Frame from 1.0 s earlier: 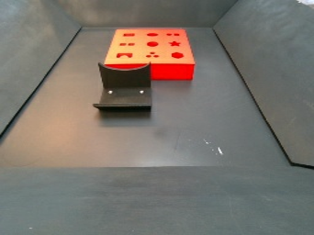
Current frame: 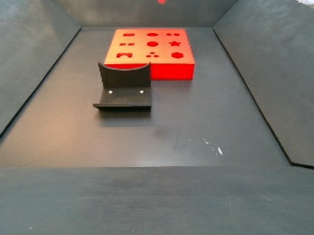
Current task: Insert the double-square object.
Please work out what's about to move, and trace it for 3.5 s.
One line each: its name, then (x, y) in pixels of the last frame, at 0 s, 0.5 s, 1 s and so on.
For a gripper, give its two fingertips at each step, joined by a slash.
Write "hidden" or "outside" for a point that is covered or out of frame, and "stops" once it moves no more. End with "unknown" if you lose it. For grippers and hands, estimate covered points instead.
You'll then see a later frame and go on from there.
red double-square peg: (162, 1) (163, 2) (153, 10) (141, 12) (128, 15) (122, 19) (124, 25) (126, 30)
robot gripper: outside outside outside outside (128, 5)/(128, 2) (120, 12)/(121, 9) (122, 17)/(123, 14) (124, 22)/(125, 19)

